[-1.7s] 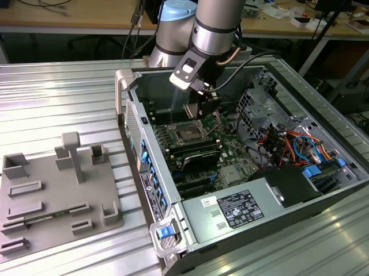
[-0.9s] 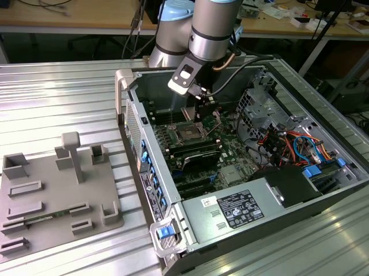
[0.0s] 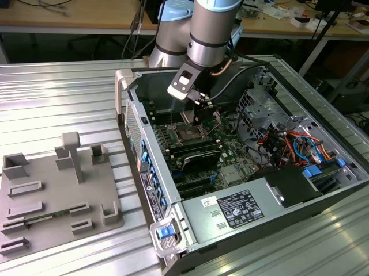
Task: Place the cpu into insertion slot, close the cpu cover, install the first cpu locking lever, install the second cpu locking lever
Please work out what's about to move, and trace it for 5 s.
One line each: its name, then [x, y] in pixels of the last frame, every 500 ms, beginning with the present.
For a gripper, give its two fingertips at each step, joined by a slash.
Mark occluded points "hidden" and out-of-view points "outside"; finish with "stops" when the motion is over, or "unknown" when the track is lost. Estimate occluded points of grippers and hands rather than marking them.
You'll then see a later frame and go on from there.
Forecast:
square silver CPU: [190, 116] [190, 116] [190, 116] [190, 116] [189, 118] [189, 120] [188, 122] [188, 123] stops
gripper: [197, 122]/[190, 110] [197, 122]/[190, 110] [197, 121]/[190, 109] [197, 121]/[190, 109] [197, 122]/[190, 110] [196, 124]/[189, 112] [196, 127]/[189, 115] [195, 128]/[188, 116] stops

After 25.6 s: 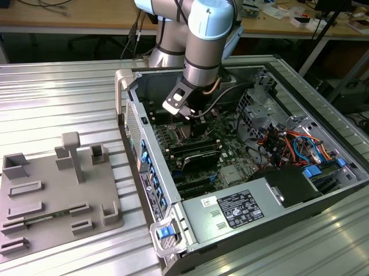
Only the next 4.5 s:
gripper: [195, 135]/[189, 122] [195, 134]/[189, 121] [196, 133]/[190, 119] [196, 131]/[190, 119] [194, 128]/[192, 123] [193, 125]/[193, 125] stops

